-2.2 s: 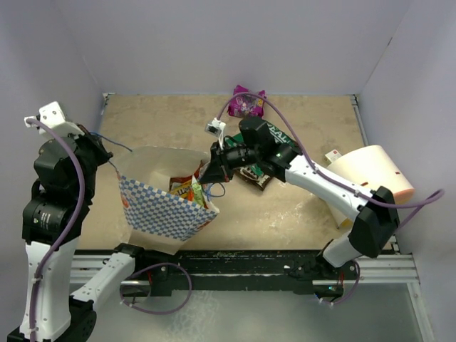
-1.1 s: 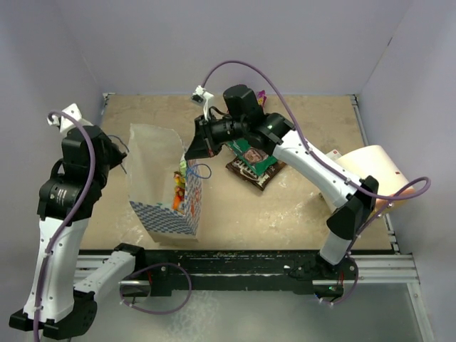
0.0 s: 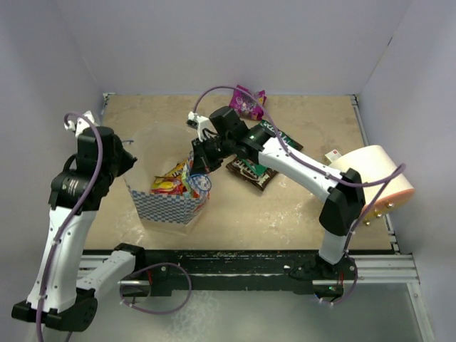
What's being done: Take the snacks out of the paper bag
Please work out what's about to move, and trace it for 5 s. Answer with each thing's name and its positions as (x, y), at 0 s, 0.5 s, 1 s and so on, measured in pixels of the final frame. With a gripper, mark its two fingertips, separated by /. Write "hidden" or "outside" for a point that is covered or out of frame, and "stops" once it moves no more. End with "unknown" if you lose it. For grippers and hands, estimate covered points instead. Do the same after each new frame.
blue checkered paper bag: (167, 178) (156, 178) (166, 184) (160, 180) (158, 178) (158, 180) (157, 181) (155, 182) (156, 183) (163, 189) (165, 190)
red Doritos bag: (187, 178) (177, 175) (186, 183) (175, 179) (171, 177) (169, 179) (168, 180) (169, 181) (171, 181) (176, 188) (191, 174)
orange Fox's candy bag: (168, 187) (175, 194) (181, 192) (158, 187) (148, 185) (150, 186) (151, 187) (149, 186) (149, 189) (159, 194) (163, 196)
teal Fox's candy bag: hidden hidden hidden (133, 181) (134, 181) hidden hidden hidden (138, 189) hidden (164, 199)
yellow M&M's packet: (175, 172) (172, 173) (175, 176) (164, 167) (159, 162) (160, 164) (161, 164) (161, 163) (161, 163) hidden (176, 176)
light green snack packet: (187, 178) (158, 197) hidden hidden hidden hidden hidden hidden hidden hidden hidden
robot's left gripper: (129, 154)/(129, 154) (114, 141)/(114, 141) (109, 122)/(109, 122) (124, 123)/(124, 123) (132, 137)/(132, 137) (142, 137)/(142, 137) (144, 140)/(144, 140) (141, 141)/(141, 141) (134, 141)/(134, 141) (125, 136)/(125, 136) (117, 132)/(117, 132)
robot's right gripper: (190, 175)/(190, 175) (190, 156)/(190, 156) (197, 173)/(198, 173) (206, 192)/(206, 192) (210, 184)/(217, 174) (198, 186)/(191, 169) (191, 189)/(182, 175) (183, 187)/(175, 178) (174, 176)/(174, 176) (174, 165)/(174, 165) (181, 145)/(181, 145)

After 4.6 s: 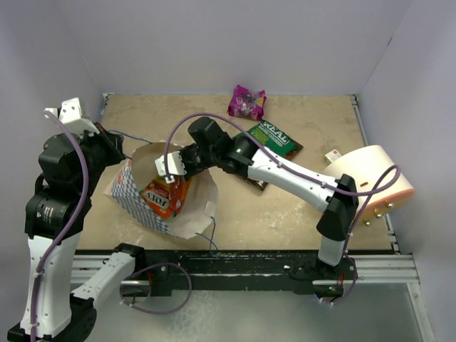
red Doritos bag: (177, 190) (198, 166) (249, 119) (253, 125) (252, 138) (265, 149) (263, 152) (253, 157) (255, 153) (259, 148) (261, 145)
robot's left gripper: (122, 134)/(122, 134) (116, 133)/(116, 133) (115, 135)/(115, 135) (114, 134)/(114, 134) (115, 136)/(115, 136) (114, 132)/(114, 132) (119, 131)/(119, 131) (118, 132)/(118, 132) (120, 132)/(120, 132) (119, 134)/(119, 134) (123, 124)/(123, 124)
robot's right gripper: (174, 165)/(174, 165) (196, 135)/(196, 135) (264, 83)/(264, 83) (259, 111)/(259, 111) (267, 121)/(267, 121) (275, 137)/(275, 137) (267, 144)/(267, 144) (253, 141)/(253, 141) (268, 137)/(268, 137) (279, 127)/(295, 119) (256, 129)/(278, 123)

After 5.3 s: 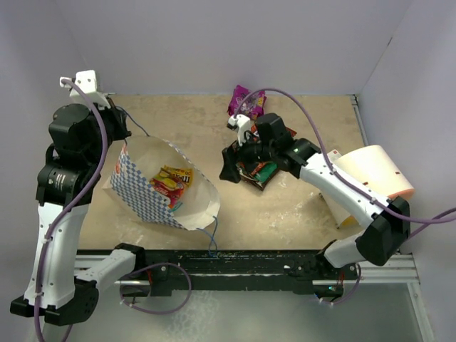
blue checkered paper bag: (162, 185) (167, 197) (167, 204) (166, 204) (169, 204) (168, 204) (164, 195) (157, 184) (157, 189) (155, 192) (159, 200)
orange Fox's candy bag: (165, 192) (163, 197) (171, 209) (178, 209) (179, 212) (177, 211) (172, 196) (169, 182) (184, 194) (181, 201) (175, 216)
teal Fox's candy bag: (164, 197) (161, 199) hidden hidden hidden hidden hidden (167, 191) hidden hidden (165, 209)
yellow M&M's packet: (177, 175) (177, 179) (184, 188) (185, 188) (187, 188) (186, 188) (175, 176) (165, 170) (167, 181) (166, 184) (171, 191)
robot's left gripper: (124, 111)/(124, 111) (144, 155)/(144, 155) (158, 159)/(158, 159) (164, 165)/(164, 165) (165, 169)/(165, 169) (164, 172)/(164, 172) (154, 168)/(154, 168) (142, 163)/(142, 163) (124, 172)/(124, 172) (131, 173)/(131, 173) (142, 183)/(142, 183)
robot's right gripper: (221, 174)/(236, 159) (223, 195)/(233, 173) (206, 232)/(200, 214) (194, 240)/(188, 225) (204, 244)/(198, 229) (191, 235)/(185, 214) (171, 193)/(170, 187) (166, 175)/(166, 175) (179, 175)/(179, 175) (178, 210)/(178, 210) (180, 212)/(179, 195)

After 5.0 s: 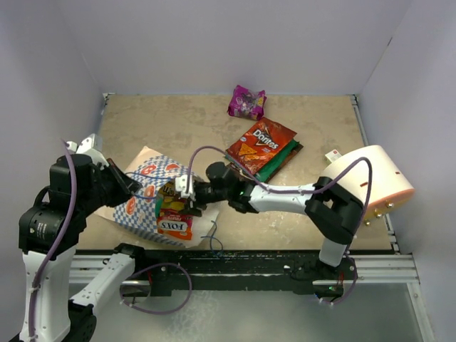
blue checkered paper bag: (159, 200) (156, 200) (153, 199) (149, 194) (154, 165) (163, 170) (169, 179) stops
orange Fox's candy bag: (175, 216) (175, 217) (174, 215) (168, 206) (169, 193) (177, 182) (182, 179) (210, 167) hidden (261, 134) (267, 138)
teal Fox's candy bag: (165, 209) (167, 209) hidden (161, 205) hidden hidden (172, 189) (171, 186) stops
yellow M&M's packet: (171, 191) (173, 190) (171, 189) (164, 182) (169, 172) (183, 166) (185, 173) (190, 173) stops
robot's left gripper: (141, 183)/(141, 183) (146, 181)/(146, 181) (148, 179)/(148, 179) (155, 140)/(155, 140) (179, 96)/(179, 96) (148, 145)/(148, 145) (145, 124)/(145, 124) (142, 110)/(142, 110) (143, 116)/(143, 116) (143, 107)/(143, 107) (144, 116)/(144, 116)
robot's right gripper: (177, 214)/(176, 197) (200, 225)/(190, 205) (183, 219)/(173, 206) (177, 204)/(177, 204) (172, 195)/(172, 195) (187, 175)/(187, 175) (193, 179)/(193, 179) (245, 148)/(245, 148) (266, 126)/(266, 126) (269, 132)/(269, 132) (251, 134)/(270, 123)

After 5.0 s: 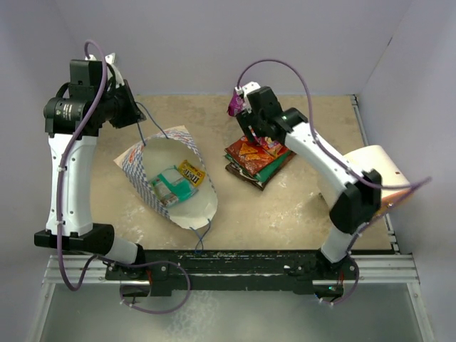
teal Fox's candy bag: (173, 186) (172, 186) (172, 186) (172, 186) (172, 183) (167, 178) (167, 180) (199, 211) (234, 182) (251, 142) (245, 126)
yellow M&M's packet: (191, 172) (190, 172) (190, 172) (190, 172) (188, 170) (185, 165) (185, 167) (185, 173) (185, 173) (185, 174) (185, 179)
robot's left gripper: (145, 116)/(145, 116) (146, 112)/(146, 112) (145, 111)/(145, 111) (148, 115)/(148, 115) (151, 118)/(151, 118) (152, 120)/(152, 120) (146, 126)/(146, 126) (144, 129)/(144, 129) (144, 135)/(144, 135) stops
robot's right gripper: (250, 134)/(269, 123) (197, 211)/(201, 188) (181, 215)/(176, 199) (181, 206)/(178, 189) (177, 206)/(173, 187) (169, 190)/(169, 189) (174, 173)/(174, 173) (211, 209)/(211, 209) (263, 192)/(263, 192) (252, 140)/(252, 140) (244, 115)/(244, 115)

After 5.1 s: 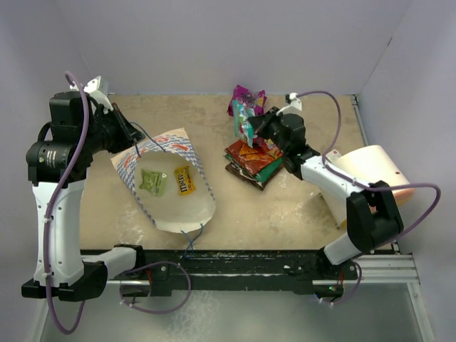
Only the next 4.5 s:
blue checkered paper bag: (167, 180) (167, 181) (167, 181) (167, 181) (167, 180) (168, 177) (168, 177) (169, 175) (171, 168) (174, 166)
teal Fox's candy bag: (244, 123) (255, 139) (259, 145) stops
light green snack packet: (153, 182) (153, 182) (153, 182) (153, 182) (153, 182) (158, 186) (158, 186) (159, 184) (162, 175) (165, 174)
robot's left gripper: (144, 135)/(144, 135) (147, 134)/(147, 134) (148, 134)/(148, 134) (149, 133)/(149, 133) (150, 127)/(150, 127) (149, 122)/(149, 122) (150, 128)/(150, 128) (155, 129)/(155, 129) (159, 129)/(159, 129) (155, 136)/(155, 136)
robot's right gripper: (251, 119)/(251, 119) (269, 141)/(269, 141) (274, 151)/(275, 152) (276, 156)/(289, 157) (230, 180)/(237, 168) (173, 206)/(176, 194) (168, 189)/(172, 180) (159, 195)/(171, 176) (153, 193)/(162, 178) (170, 176)/(170, 176)

